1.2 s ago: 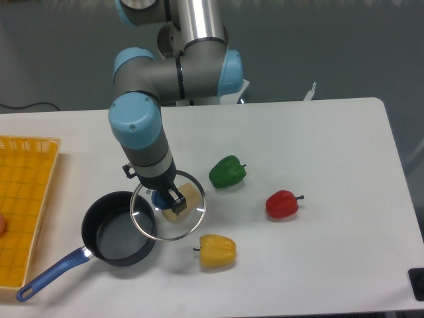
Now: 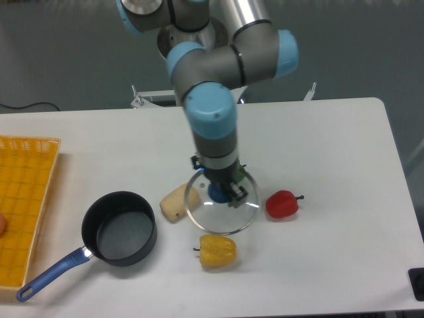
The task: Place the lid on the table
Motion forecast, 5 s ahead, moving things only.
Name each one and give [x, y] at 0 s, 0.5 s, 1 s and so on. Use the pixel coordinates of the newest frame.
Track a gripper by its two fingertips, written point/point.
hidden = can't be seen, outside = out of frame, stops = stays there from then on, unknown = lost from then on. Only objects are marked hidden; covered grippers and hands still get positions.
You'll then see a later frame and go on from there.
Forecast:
glass lid with blue knob: [221, 200] [260, 192] [275, 177] [288, 161] [302, 155] [313, 154] [322, 158] [327, 164] [330, 169] [331, 172] [330, 174]
gripper: [232, 204]/[217, 186] [272, 195]/[256, 177] [292, 176]/[277, 158] [298, 165]/[284, 147] [313, 158]/[300, 140] [322, 157]/[309, 140] [333, 162]/[320, 146] [337, 169]/[324, 152] [339, 174]/[326, 158] [342, 177]/[329, 161] [340, 179]/[328, 163]

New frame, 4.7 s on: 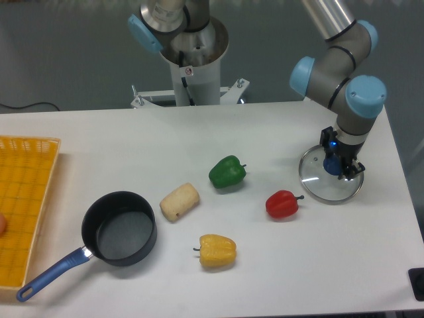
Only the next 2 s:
gripper: [342, 178]/[329, 161] [340, 179]/[327, 163] [341, 180]/[327, 162] [343, 181]/[326, 160] [347, 177]/[327, 152]

